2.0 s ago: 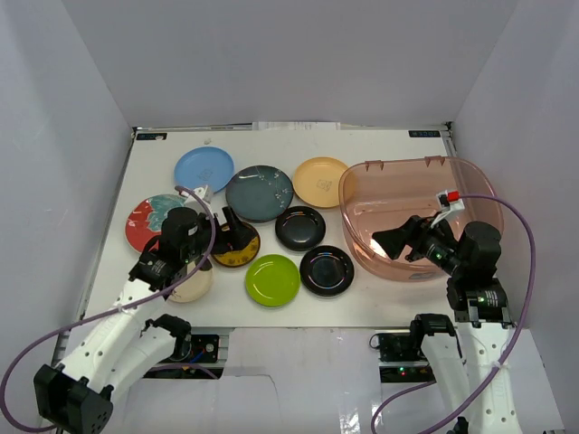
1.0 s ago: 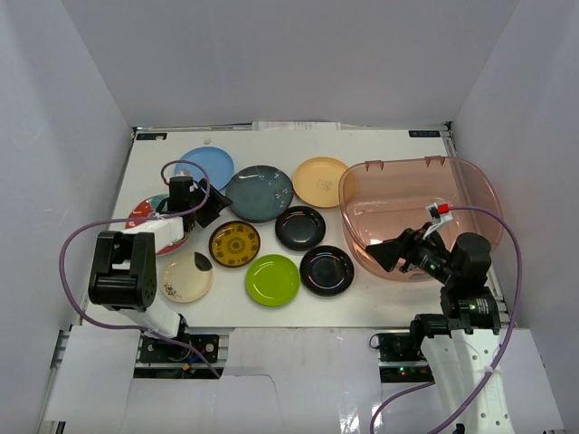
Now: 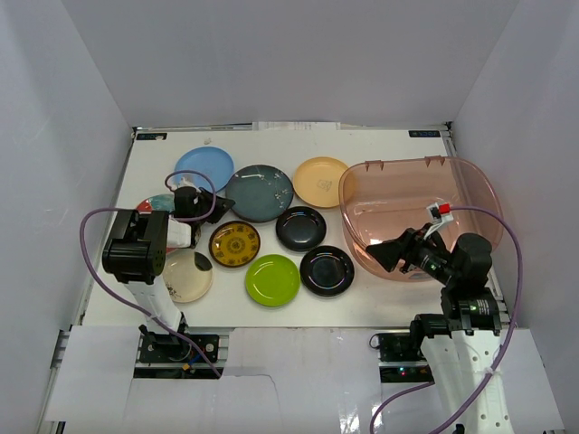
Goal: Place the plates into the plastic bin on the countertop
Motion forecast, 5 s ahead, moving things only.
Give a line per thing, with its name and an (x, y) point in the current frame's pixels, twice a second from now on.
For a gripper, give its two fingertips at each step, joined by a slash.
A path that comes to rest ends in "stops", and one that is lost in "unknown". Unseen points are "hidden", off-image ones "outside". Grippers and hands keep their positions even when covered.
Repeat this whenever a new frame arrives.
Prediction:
dark teal plate: (259, 193) (252, 183) (265, 182) (279, 196) (283, 202) (289, 208) (306, 208) (382, 184) (404, 211) (395, 228) (396, 231)
robot's left gripper: (232, 202)/(232, 202) (222, 191)/(222, 191) (230, 190)/(231, 190) (245, 202)/(245, 202) (247, 200)/(247, 200) (251, 203)/(251, 203) (255, 210)/(259, 208) (251, 222)/(264, 234) (244, 243)/(263, 253) (244, 243)/(263, 252) (239, 239)/(260, 247)
robot's right gripper: (367, 246)/(381, 242) (366, 235)/(381, 230) (339, 215)/(356, 212) (316, 206)/(333, 203) (343, 192)/(365, 191) (325, 204)/(341, 201) (327, 197)/(327, 197) (424, 181)/(425, 181) (433, 216)/(433, 216) (421, 216)/(437, 230) (407, 193)/(429, 208)

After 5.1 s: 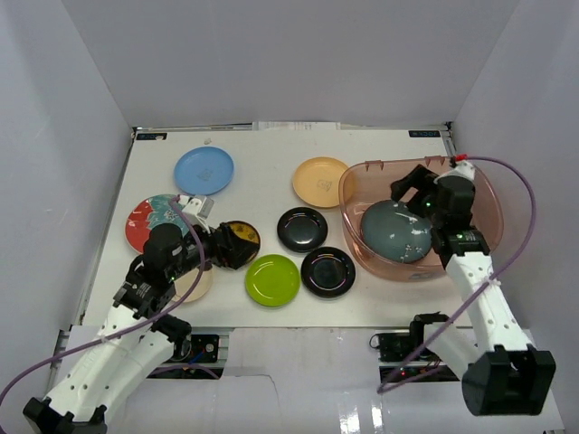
red and teal floral plate: (159, 224) (159, 224) (159, 224) (159, 224) (159, 224) (162, 226) (171, 231) (265, 187) (403, 177) (390, 221) (394, 227)
yellow patterned plate: (234, 243) (234, 243) (234, 243) (235, 241) (235, 236) (242, 237) stops
cream plate with dark patch: (186, 277) (186, 277) (186, 277) (186, 277) (186, 277) (188, 279) (194, 287) stops
robot's left gripper: (237, 236)/(258, 244) (185, 207)/(210, 209) (185, 198)/(212, 199) (187, 203)/(213, 205) (188, 203)/(213, 206) (189, 202)/(215, 205) (175, 193)/(201, 195) (183, 199)/(208, 200) (210, 204)/(235, 201) (225, 216)/(248, 205) (207, 208)/(226, 192)
robot's right gripper: (393, 184)/(417, 197) (261, 219)/(264, 218) (189, 210)/(202, 208) (186, 222)/(197, 223) (184, 222)/(187, 223) (192, 224)/(192, 225) (198, 220)/(198, 220) (301, 176)/(301, 177) (430, 195)/(431, 195) (414, 229)/(414, 230) (412, 221)/(430, 238)

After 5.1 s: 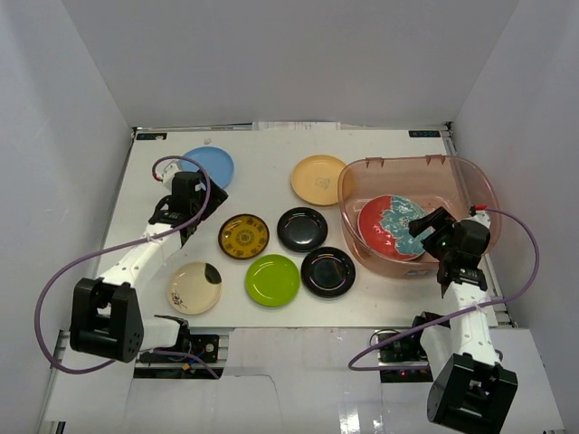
light orange plate: (319, 180) (319, 180) (319, 180) (320, 179) (336, 160) (363, 126) (395, 213) (397, 226) (397, 226) hidden hidden
light blue plate: (204, 171) (204, 171) (204, 171) (205, 170) (209, 160) (214, 141) (303, 154) (359, 176) (403, 208) (397, 223) (397, 223)
robot's left gripper: (205, 209)/(223, 193) (183, 216)/(197, 198) (182, 204)/(194, 187) (185, 192)/(193, 181) (188, 188)/(188, 188) (190, 166)/(190, 166) (273, 172)/(273, 172) (324, 177)/(324, 177) (375, 201)/(376, 201) (335, 170)/(362, 172) (216, 235)/(235, 230)
robot's right gripper: (412, 222)/(431, 239) (397, 198)/(402, 199) (291, 198)/(308, 189) (285, 196)/(299, 186) (295, 176)/(295, 176) (331, 140)/(331, 140) (372, 213)/(378, 213) (428, 169)/(429, 169) (423, 191)/(424, 191) (391, 206)/(393, 206) (296, 259)/(303, 253)

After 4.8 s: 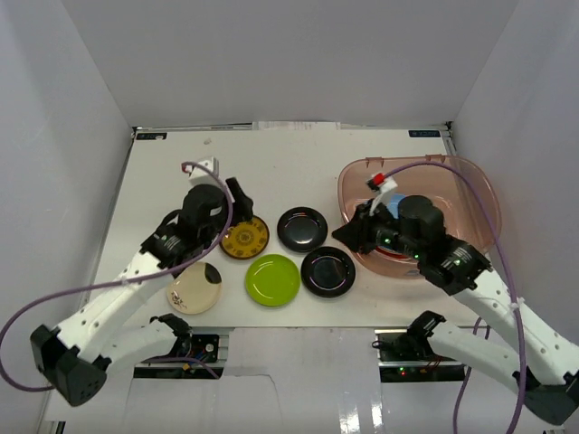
lime green plate: (272, 280) (272, 280) (272, 280) (267, 280) (301, 224) (362, 168) (386, 210) (392, 223) stops
yellow patterned plate: (243, 236) (243, 236) (243, 236) (243, 236) (243, 236) (243, 236) (243, 236) (246, 229) (264, 199) (351, 196) (382, 211)
robot's left gripper: (229, 205)/(252, 200) (213, 266)/(232, 259) (219, 277)/(236, 268) (223, 261)/(241, 252) (202, 226)/(218, 217) (212, 232)/(225, 226) (216, 237)/(228, 232) (228, 231)/(228, 231) (221, 204)/(221, 204) (320, 189)/(320, 189) (373, 202)/(373, 202)
robot's right gripper: (333, 232)/(336, 230) (281, 297)/(298, 289) (294, 297)/(306, 301) (288, 286)/(289, 287) (288, 268)/(288, 268) (398, 173)/(398, 173) (410, 210)/(415, 215) (391, 211)/(402, 217) (377, 242)/(385, 244) (409, 204)/(409, 204) (406, 217)/(406, 217)

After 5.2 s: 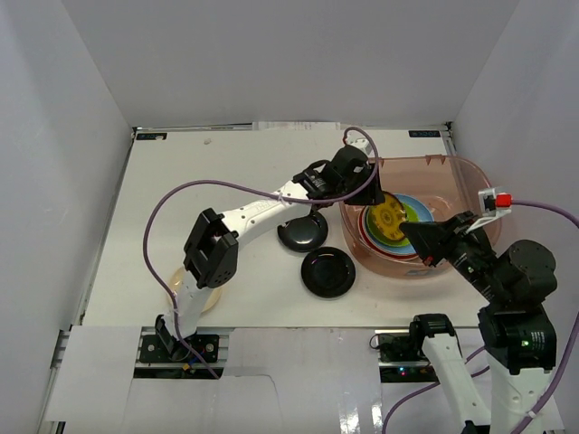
black plate: (327, 271) (327, 271) (327, 271) (327, 271) (317, 272) (300, 272) (361, 194) (393, 212) (387, 223) stops
cream plate with dark patch: (194, 288) (194, 288) (194, 288) (194, 288) (193, 289) (190, 290) (188, 286) (223, 259) hidden (390, 197) (396, 222)
robot's left gripper: (370, 199)/(384, 200) (291, 184)/(317, 185) (216, 260)/(237, 255) (206, 281)/(230, 275) (210, 282)/(224, 279) (214, 283)/(218, 282) (211, 275)/(211, 275) (269, 225)/(269, 225) (366, 195)/(366, 195) (407, 209)/(407, 209) (401, 185)/(426, 201)
robot's right gripper: (401, 222)/(401, 222) (375, 228)/(375, 228) (316, 257)/(324, 252) (302, 283)/(317, 271) (308, 283)/(312, 280) (285, 284)/(285, 284) (341, 203)/(341, 203) (369, 209)/(382, 207) (426, 188)/(426, 188) (461, 207)/(461, 207) (456, 217)/(456, 217)

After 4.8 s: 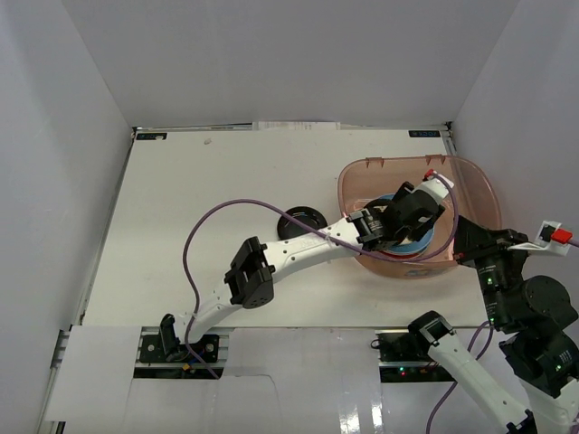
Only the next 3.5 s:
black plate: (301, 229) (301, 229) (301, 229) (304, 229) (300, 214) (348, 196) (397, 201) (390, 212)
robot's left gripper: (404, 205)/(422, 219) (333, 160)/(360, 167) (258, 227)/(278, 224) (275, 230)/(280, 229) (276, 224)/(276, 224) (321, 178)/(321, 178) (373, 191)/(373, 191) (353, 166)/(383, 172)
robot's right gripper: (458, 215)/(458, 215) (429, 216)/(429, 216) (372, 228)/(381, 227) (369, 229)/(377, 228) (370, 232)/(376, 231) (417, 213)/(417, 213) (435, 216)/(435, 216) (427, 215)/(429, 215)

